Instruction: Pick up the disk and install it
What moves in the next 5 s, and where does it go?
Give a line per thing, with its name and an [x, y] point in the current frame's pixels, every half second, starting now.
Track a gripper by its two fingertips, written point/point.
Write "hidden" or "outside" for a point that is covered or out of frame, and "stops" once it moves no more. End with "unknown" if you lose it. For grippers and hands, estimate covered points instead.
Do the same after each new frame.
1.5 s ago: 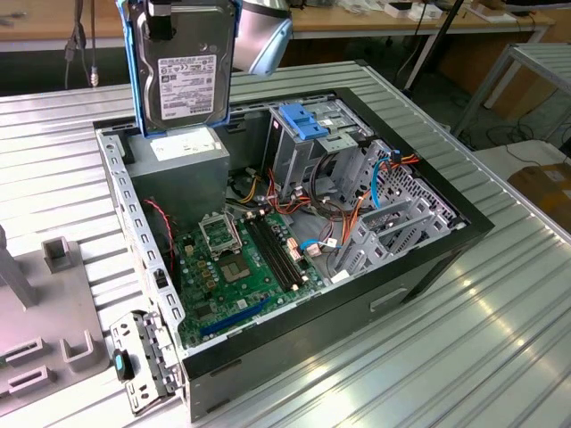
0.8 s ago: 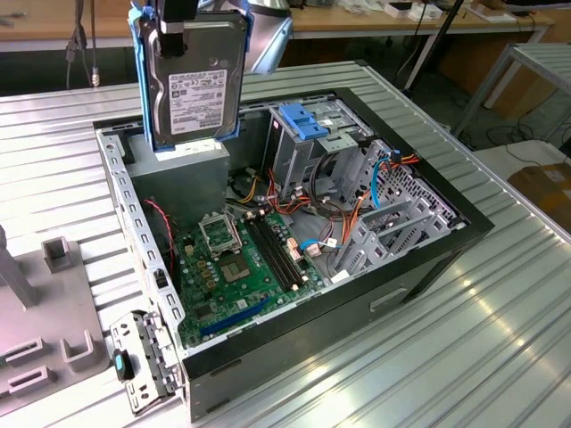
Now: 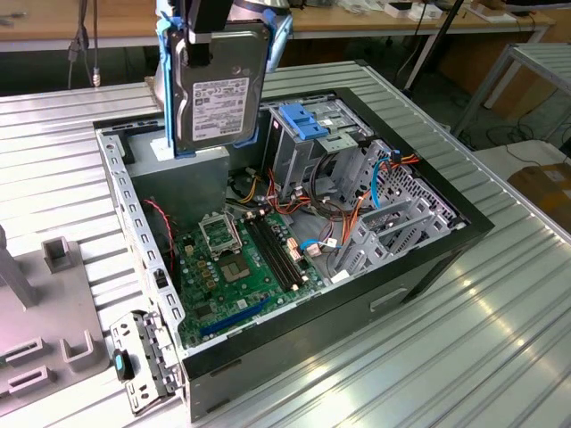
hard drive in blue caddy: [217, 85] [226, 85] [236, 85] [245, 85] [254, 94] [262, 105] [271, 116] [282, 126] [305, 132] [326, 137] [344, 141]
gripper: [186, 50]/[196, 65] [206, 50]/[216, 64] [222, 50]/[233, 64] [222, 50]/[233, 64] [222, 50]/[233, 64] [222, 50]/[233, 64] [229, 59]/[240, 74] [254, 90]/[267, 108] [279, 102]/[293, 120] [307, 101]/[322, 117] [335, 99]/[350, 115]

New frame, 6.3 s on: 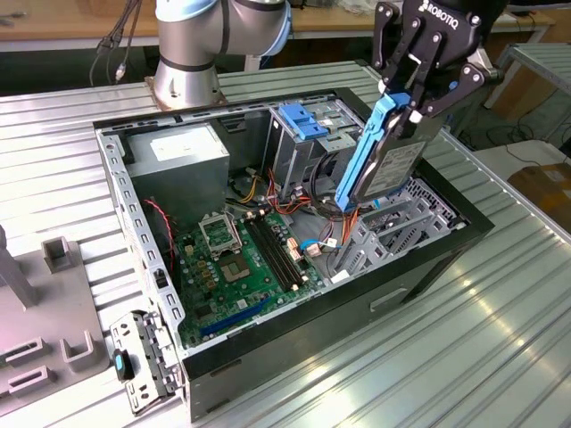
hard drive in blue caddy: [389, 150] [400, 154] [411, 157] [416, 161] [418, 164] [420, 168] [421, 171] [420, 173] [419, 175] stops
gripper: [388, 117]/[404, 132] [398, 117]/[414, 132] [407, 123]/[423, 139] [416, 131]/[433, 147] [418, 136]/[435, 152] [418, 139]/[434, 155] [417, 141]/[433, 157] [417, 143]/[433, 159] [415, 147]/[431, 163] [414, 150]/[429, 166] [413, 152]/[429, 167]

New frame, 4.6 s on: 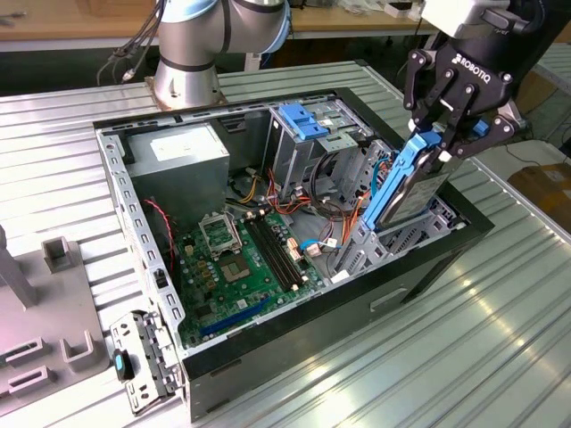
hard drive in blue caddy: [418, 177] [418, 178] [418, 178] [390, 220] [383, 231] stops
gripper: [413, 151]/[429, 167] [413, 151]/[429, 167] [413, 151]/[429, 167] [411, 149]/[432, 169] [419, 155]/[427, 164] [431, 164]/[432, 164] [434, 167]/[434, 167] [433, 168]/[433, 168] [433, 167]/[434, 168] [440, 166]/[441, 166] [436, 168]/[441, 170]

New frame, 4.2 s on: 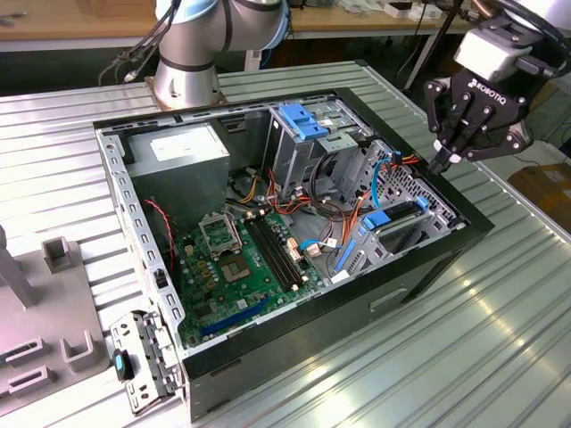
gripper: [437, 166]/[438, 167] [440, 167]/[440, 167] [434, 165]/[444, 171] [425, 154]/[446, 166] [410, 145]/[430, 156] [407, 147]/[427, 157] [406, 147]/[427, 156] [405, 147]/[426, 154] [404, 150]/[425, 155] [407, 152]/[428, 157] [408, 153]/[429, 157]

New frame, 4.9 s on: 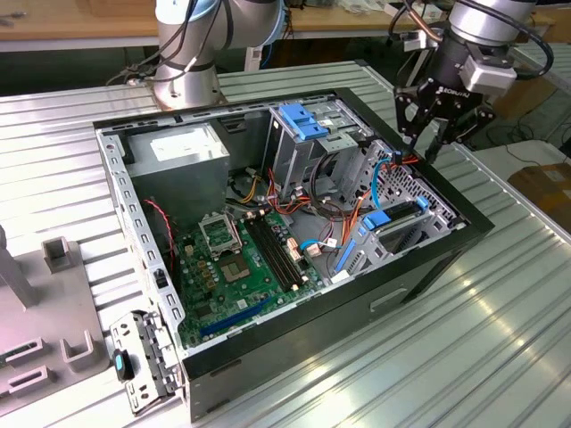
gripper: [408, 153]/[429, 157] [409, 153]/[429, 155] [408, 154]/[428, 154] [411, 155]/[430, 155] [415, 156]/[426, 155] [416, 154]/[427, 154] [419, 157]/[430, 157] [418, 157]/[429, 157] [421, 157]/[425, 157] stops

